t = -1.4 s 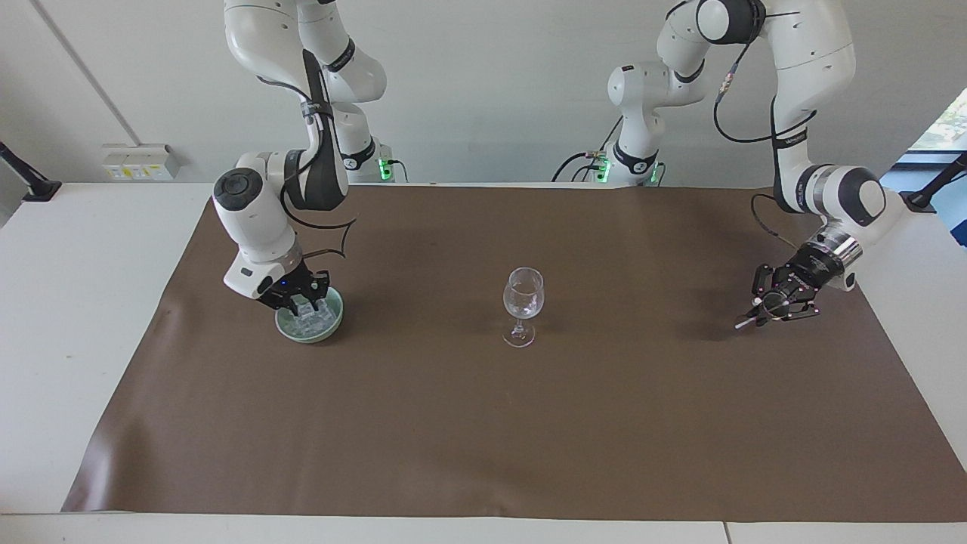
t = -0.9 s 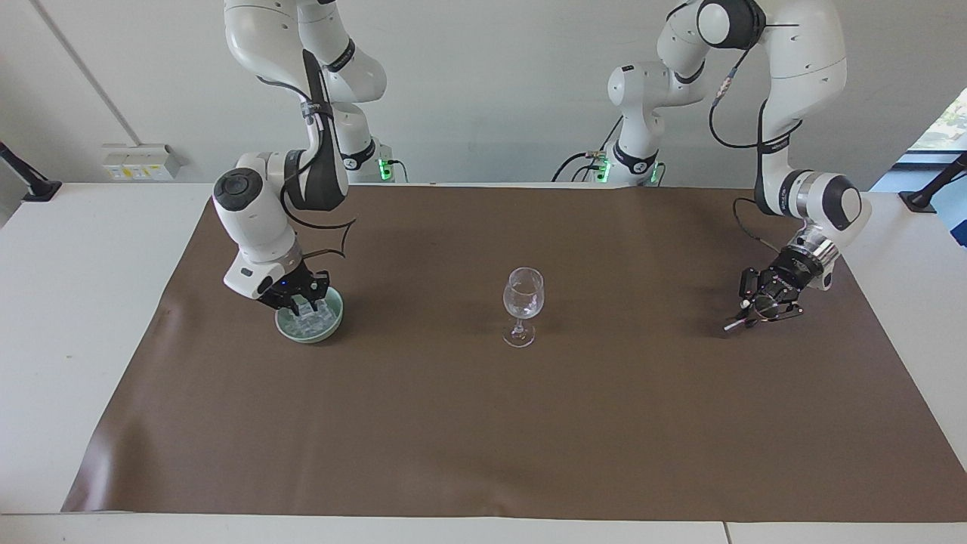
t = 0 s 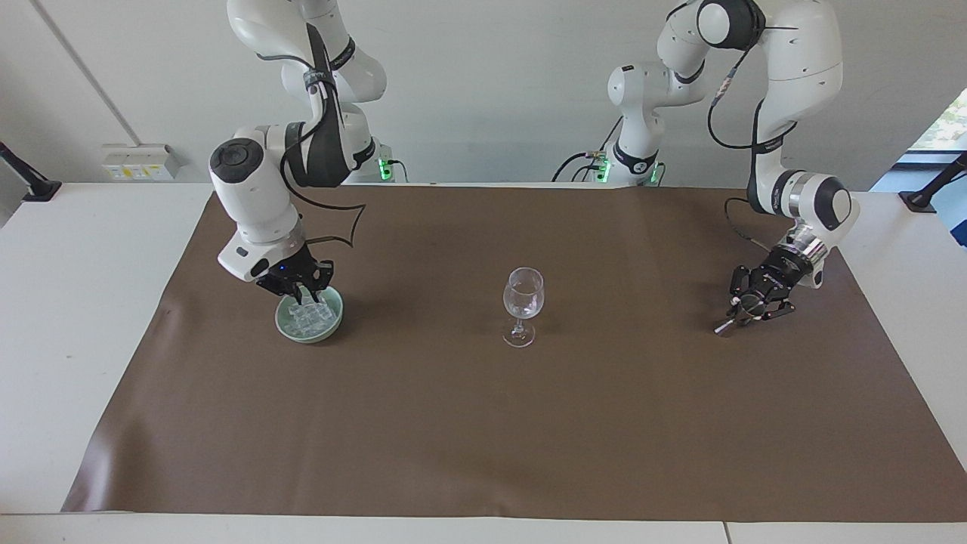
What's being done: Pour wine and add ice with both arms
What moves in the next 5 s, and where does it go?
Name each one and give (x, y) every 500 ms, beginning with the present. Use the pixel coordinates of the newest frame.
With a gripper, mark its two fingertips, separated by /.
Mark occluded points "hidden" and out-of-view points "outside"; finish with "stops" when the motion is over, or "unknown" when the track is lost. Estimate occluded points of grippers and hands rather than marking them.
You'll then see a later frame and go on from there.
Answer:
clear ice cube: (308, 299) (330, 272) (364, 257) (430, 254) (509, 260) (524, 263) (524, 271) (524, 277) (524, 290) (524, 302) (523, 304)
robot's left gripper: (744, 326)/(732, 316) (758, 330)/(729, 306) (768, 327)/(734, 298) (785, 319)/(755, 289) (784, 309)/(764, 281) (753, 279)/(757, 256) (748, 250)/(772, 235) (756, 203)/(808, 199) (734, 181)/(790, 183) (747, 178)/(801, 180) (748, 180)/(801, 181)
robot's right gripper: (302, 302)/(315, 300) (325, 271)/(338, 272) (360, 254)/(373, 256) (426, 252)/(440, 254) (504, 259)/(518, 260) (520, 265)/(534, 265) (520, 270)/(533, 270) (521, 280)/(534, 280) (519, 280)/(536, 281) (498, 278)/(545, 279) (443, 293)/(493, 298)

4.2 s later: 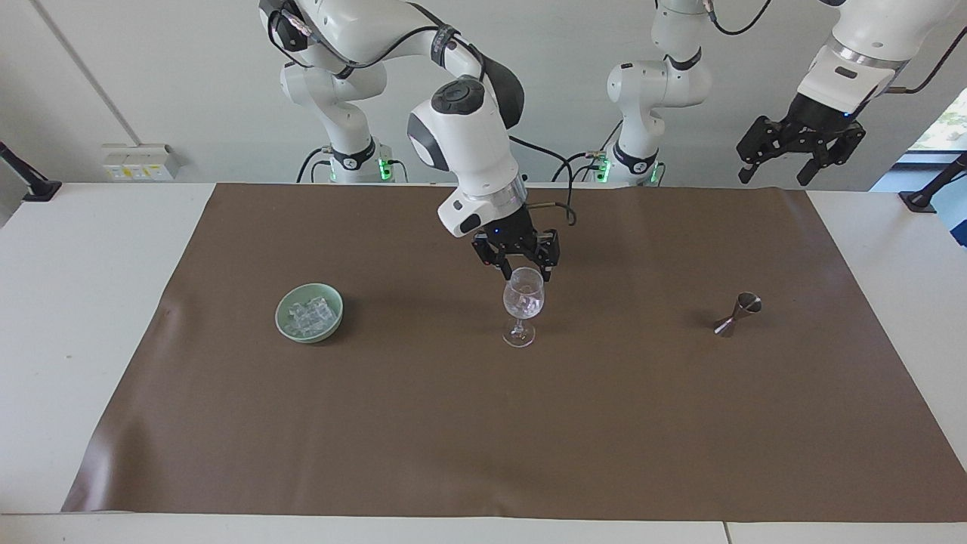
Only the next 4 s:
robot's right gripper: (510, 278)/(545, 279) (478, 285)/(527, 287) (415, 295)/(465, 302) (364, 268)/(416, 279) (307, 240)/(359, 252) (241, 206)/(296, 216) (199, 185)/(255, 190) (205, 182)/(260, 184) (213, 183)/(268, 184)

